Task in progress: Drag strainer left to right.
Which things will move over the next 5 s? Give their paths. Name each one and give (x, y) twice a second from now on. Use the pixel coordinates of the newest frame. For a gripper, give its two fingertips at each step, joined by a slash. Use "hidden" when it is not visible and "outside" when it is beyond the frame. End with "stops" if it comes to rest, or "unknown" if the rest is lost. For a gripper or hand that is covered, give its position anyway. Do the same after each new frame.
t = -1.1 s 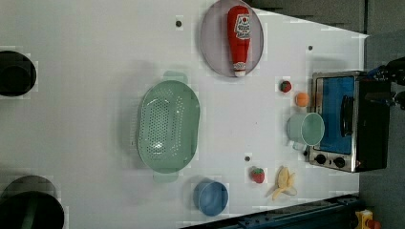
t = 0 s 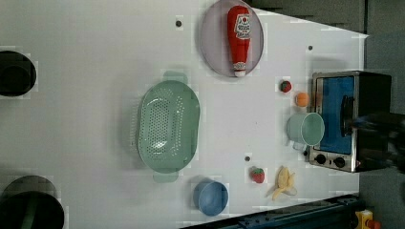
green oval strainer: (168, 127) (168, 127) (170, 126) (179, 125) (186, 123) (188, 123) (201, 121) (222, 118) (249, 119) (264, 120) (268, 120)
black robot gripper: (348, 123)/(364, 156) (235, 132)/(255, 162) (182, 128)/(196, 159) (185, 117)/(194, 146) (188, 108)/(192, 136) (187, 114)/(191, 143) (201, 113)/(204, 141) (225, 106)/(227, 133) (249, 109)/(251, 135) (264, 110)/(266, 135) (278, 108)/(284, 132)

